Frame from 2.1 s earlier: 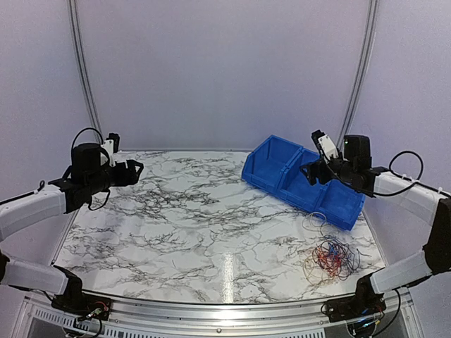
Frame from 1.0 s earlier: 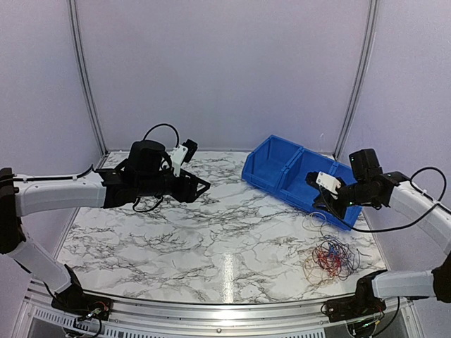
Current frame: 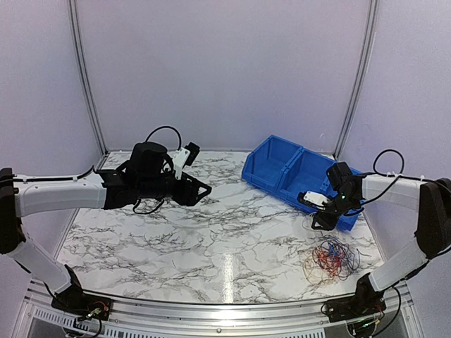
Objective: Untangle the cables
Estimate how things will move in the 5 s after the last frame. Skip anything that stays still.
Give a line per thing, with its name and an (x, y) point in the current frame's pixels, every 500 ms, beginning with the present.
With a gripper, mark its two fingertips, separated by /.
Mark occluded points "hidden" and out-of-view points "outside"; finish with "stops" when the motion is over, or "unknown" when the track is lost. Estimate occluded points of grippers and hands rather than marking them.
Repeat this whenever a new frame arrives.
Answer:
short pale yellow cable: (316, 225) (316, 225) (315, 219) (314, 210) (299, 210) (293, 217) (294, 219) (293, 220) (286, 221) (258, 217) (224, 212)
robot's left gripper: (196, 182)/(210, 190) (198, 183)/(212, 193) (198, 185)/(212, 194) (202, 188)/(215, 198) (250, 188)/(266, 199) (278, 193)/(290, 199) (269, 201)/(282, 207) (289, 202)/(295, 205) (274, 195)/(274, 195) (224, 166)/(224, 166) (181, 185)/(181, 185)
robot's right gripper: (313, 227)/(317, 221) (310, 227)/(314, 222) (312, 221)/(312, 221) (313, 180)/(313, 180) (296, 179)/(296, 179) (290, 187)/(290, 187) (294, 194)/(294, 194) (294, 191)/(294, 191) (301, 218)/(301, 218) (307, 223)/(308, 216) (289, 249)/(289, 230)

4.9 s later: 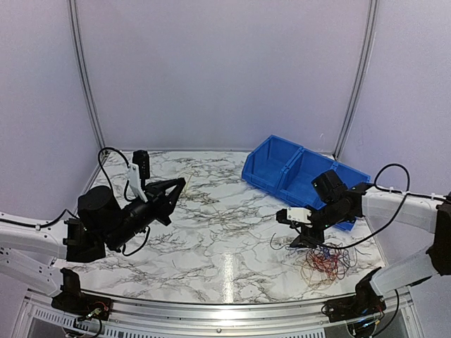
short pale yellow cable: (225, 212) (208, 209) (119, 135) (181, 181) (204, 193) (218, 192) (218, 188) (238, 170) (255, 151) (264, 148) (276, 144)
robot's left gripper: (183, 181)/(184, 181) (158, 182)/(158, 182) (99, 132)/(100, 132) (156, 165)/(157, 165) (202, 192)/(203, 192) (211, 181)/(211, 181) (209, 174)/(209, 174) (185, 190)/(202, 191) (181, 167)/(212, 178) (166, 153)/(192, 154) (160, 146)/(183, 146)
robot's right gripper: (291, 246)/(292, 227) (292, 256)/(291, 251) (301, 245)/(301, 245) (304, 212)/(307, 198) (277, 207)/(279, 190) (239, 216)/(239, 197) (228, 207)/(229, 201) (248, 164)/(248, 164) (266, 144)/(266, 144) (277, 140)/(277, 140) (282, 142)/(282, 142)

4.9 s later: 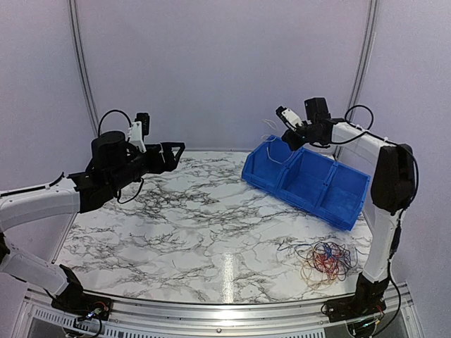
short pale yellow cable: (276, 143) (270, 151) (270, 155) (269, 156) (267, 159) (266, 162) (267, 164) (267, 168) stops
robot's left gripper: (161, 147)/(184, 146) (147, 139)/(172, 137) (149, 143)/(174, 141) (150, 146)/(175, 144) (151, 145)/(176, 146) (153, 144)/(177, 146) (153, 145)/(177, 146) (153, 145)/(177, 146) (151, 145)/(174, 142) (145, 144)/(170, 142) (180, 154)/(201, 161)
robot's right gripper: (283, 139)/(283, 139) (280, 150)/(283, 149) (283, 144)/(291, 139) (279, 151)/(285, 146) (266, 164)/(273, 156) (269, 155)/(269, 155) (277, 147)/(277, 147) (281, 158)/(282, 158) (283, 156)/(291, 149) (306, 192)/(310, 182) (320, 255)/(318, 243)

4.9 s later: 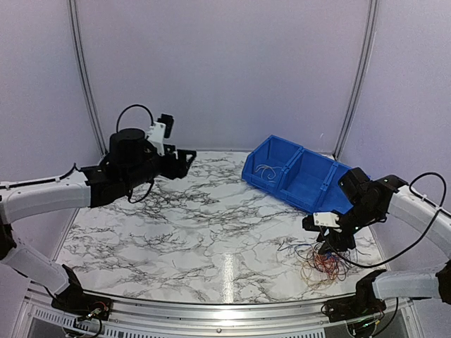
long pale yellow cable: (317, 271) (317, 271) (317, 271) (315, 269) (300, 262) (293, 258) (288, 258) (278, 257) (255, 246) (203, 178) (177, 136)
tangle of red and blue cables: (327, 259) (327, 260) (327, 260) (325, 259) (313, 259) (308, 259) (306, 260) stops
robot's left gripper: (174, 149)/(195, 154) (191, 193)/(212, 202) (195, 200)/(216, 210) (206, 209)/(226, 223) (252, 219)/(266, 240) (285, 223)/(294, 239) (281, 230)/(282, 230) (250, 237)/(251, 237) (221, 216)/(221, 216) (142, 106)/(143, 106) outside
robot's right gripper: (320, 252)/(318, 241) (316, 270)/(313, 257) (306, 266)/(305, 260) (302, 257)/(302, 257) (299, 232)/(299, 232) (301, 233)/(301, 233) (301, 247)/(296, 232) (285, 263)/(281, 248) (281, 262)/(281, 260) (276, 258)/(276, 253) (276, 255)/(276, 246)

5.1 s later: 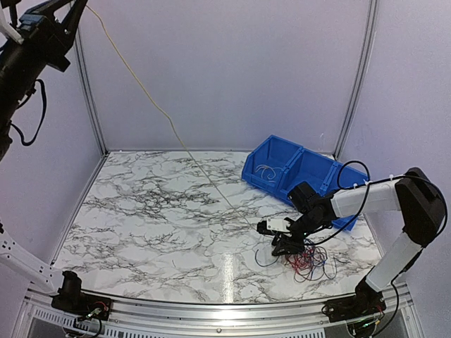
long pale yellow cable: (174, 131) (165, 128) (164, 126) (159, 191) (188, 229) (203, 231) (204, 231) (199, 231) (204, 232) (214, 234) (221, 234)
robot's left gripper: outside outside outside (92, 87)/(92, 87) (134, 166)/(134, 166) (153, 201)/(153, 201) (156, 206)/(156, 206) (142, 207)/(142, 207) (147, 215)/(159, 222) (169, 202)/(184, 217) (207, 194)/(224, 212)
robot's right gripper: (276, 255)/(276, 245) (278, 258)/(278, 243) (286, 258)/(287, 243) (293, 252)/(293, 239) (281, 241)/(279, 224) (259, 250)/(258, 234) (252, 235)/(254, 221) (253, 240)/(260, 228) (251, 229)/(251, 229) (235, 203)/(235, 203) (237, 215)/(237, 215)

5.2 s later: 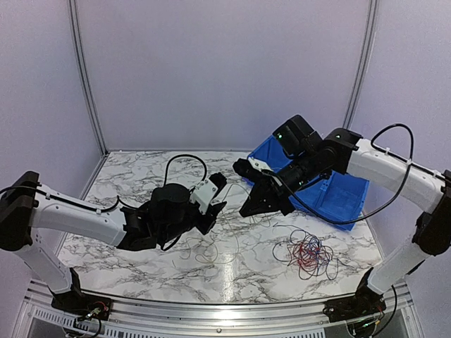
long pale yellow cable: (225, 234) (223, 230) (220, 219) (218, 221) (218, 217) (227, 186) (251, 131) (271, 121) (275, 135) (274, 146) (270, 146)
robot's left gripper: (216, 195)/(225, 203) (222, 184)/(222, 184) (217, 163)/(217, 164) (216, 168)/(216, 168) (216, 165)/(216, 165) (183, 165)/(203, 178) (167, 170)/(188, 183) (168, 174)/(188, 187) (169, 174)/(189, 189) (170, 176)/(190, 190) (171, 178)/(190, 193)
robot's right gripper: (242, 214)/(242, 214) (263, 230)/(260, 220) (269, 215)/(266, 196) (238, 191)/(236, 172) (223, 183)/(225, 177) (236, 141)/(236, 141) (260, 79)/(260, 79) (292, 59)/(292, 59) (295, 86)/(295, 86) (279, 108)/(279, 108) (277, 114)/(277, 114)

